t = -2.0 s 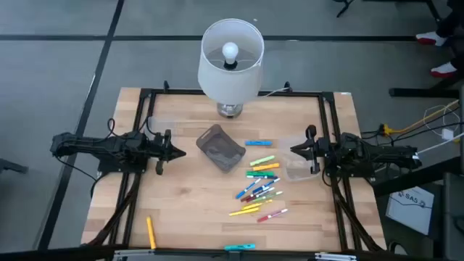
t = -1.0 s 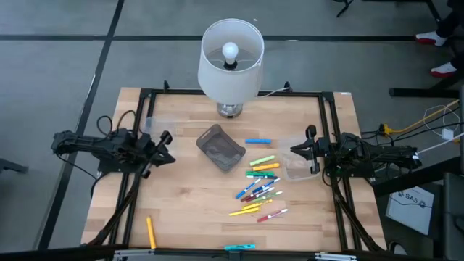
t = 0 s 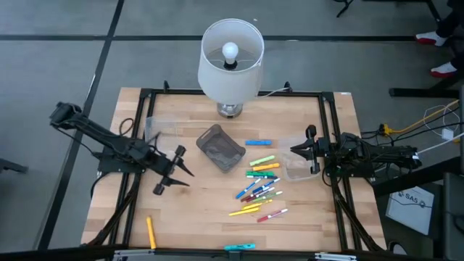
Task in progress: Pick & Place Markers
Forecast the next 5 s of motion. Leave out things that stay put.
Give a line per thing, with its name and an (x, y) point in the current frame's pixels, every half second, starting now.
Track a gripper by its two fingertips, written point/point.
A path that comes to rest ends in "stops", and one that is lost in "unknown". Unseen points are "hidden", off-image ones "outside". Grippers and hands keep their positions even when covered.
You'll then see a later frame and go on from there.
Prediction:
orange highlighter: (151, 233) (151, 233) (151, 233) (151, 233) (151, 233) (151, 233) (151, 233) (151, 233) (154, 231) (165, 220) (175, 210)
robot's left gripper: (195, 177)/(191, 186) (205, 196)/(200, 204) (197, 213)/(191, 218) (176, 227)/(169, 232) (164, 235)/(157, 240) (151, 238)/(145, 243) (154, 233)/(148, 238) (155, 229)/(150, 233) (155, 229)/(153, 231) (168, 223)/(166, 225) (178, 209)/(177, 212)

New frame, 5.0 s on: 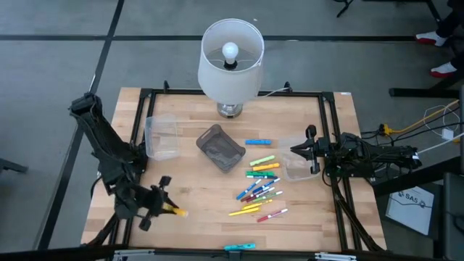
orange highlighter: (175, 210) (181, 204) (187, 178) (196, 160) (207, 148) (216, 137) (219, 135) (225, 139) (228, 144) stops
robot's left gripper: (178, 209)/(177, 212) (184, 201)/(183, 205) (189, 174)/(189, 177) (196, 156)/(197, 159) (209, 144)/(210, 147) (216, 132)/(216, 135) (219, 130)/(219, 133) (227, 136)/(227, 139) (229, 142)/(229, 145) stops

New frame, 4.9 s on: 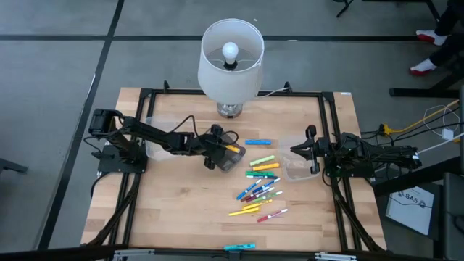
orange highlighter: (228, 146) (224, 150) (220, 154) (216, 158) stops
robot's left gripper: (229, 145)/(228, 148) (229, 144)/(228, 149) (229, 144)/(228, 148) (230, 141)/(230, 145) (231, 146)/(230, 149) (229, 161)/(229, 165) (227, 195)/(226, 199) (225, 205)/(223, 210) (233, 206)/(231, 215) (241, 206)/(240, 214) (239, 211)/(238, 219)

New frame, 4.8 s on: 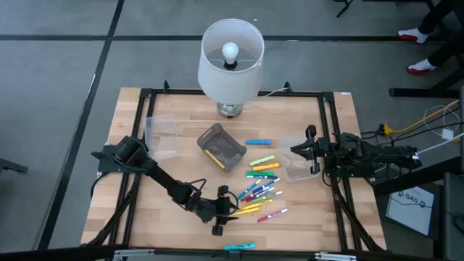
yellow marker: (244, 212) (244, 212) (244, 212) (244, 212) (244, 212) (244, 212) (245, 213) (244, 213) (245, 207) (247, 201) (235, 182)
robot's left gripper: (240, 210)/(239, 218) (237, 208)/(237, 215) (238, 211)/(237, 218) (240, 215)/(239, 221) (233, 211)/(233, 218) (235, 212)/(235, 219) (233, 211)/(233, 214) (233, 213)/(233, 214) (235, 212)/(235, 213) (235, 200)/(235, 201) (225, 184)/(225, 185)

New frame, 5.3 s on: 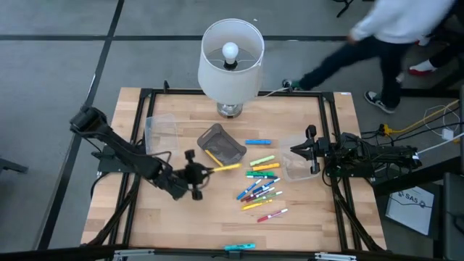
yellow marker: (224, 168) (208, 147) (194, 132) (184, 128) (170, 124) (162, 131) (160, 137) (163, 140) (167, 144) stops
robot's left gripper: (214, 170)/(214, 171) (197, 151)/(198, 152) (186, 139)/(187, 140) (178, 135)/(179, 136) (164, 131)/(165, 131) (151, 138)/(152, 138) (150, 139)/(151, 140) (150, 138)/(152, 141) (155, 138)/(158, 141) (190, 161)/(190, 165) (211, 193)/(209, 198)

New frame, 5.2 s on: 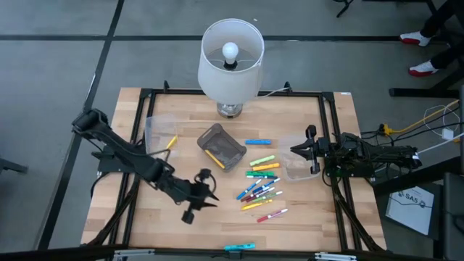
yellow marker: (257, 204) (257, 204) (257, 204) (257, 204) (257, 206) (257, 207) (256, 204) (256, 200) (252, 196) (242, 190) (220, 173)
red and white marker: (273, 215) (273, 215) (273, 215) (273, 215) (274, 218) (276, 224) (280, 231) (284, 238) stops
light blue and white marker: (249, 188) (249, 188) (249, 188) (249, 188) (248, 187) (247, 182) stops
robot's left gripper: (219, 200)/(217, 205) (236, 216)/(234, 221) (245, 211)/(244, 216) (253, 209)/(252, 215) (252, 205)/(251, 211) (249, 202)/(249, 207) (250, 203)/(250, 204) (250, 198)/(250, 200) (247, 197)/(247, 199) (235, 190)/(236, 192) (214, 173)/(214, 175)

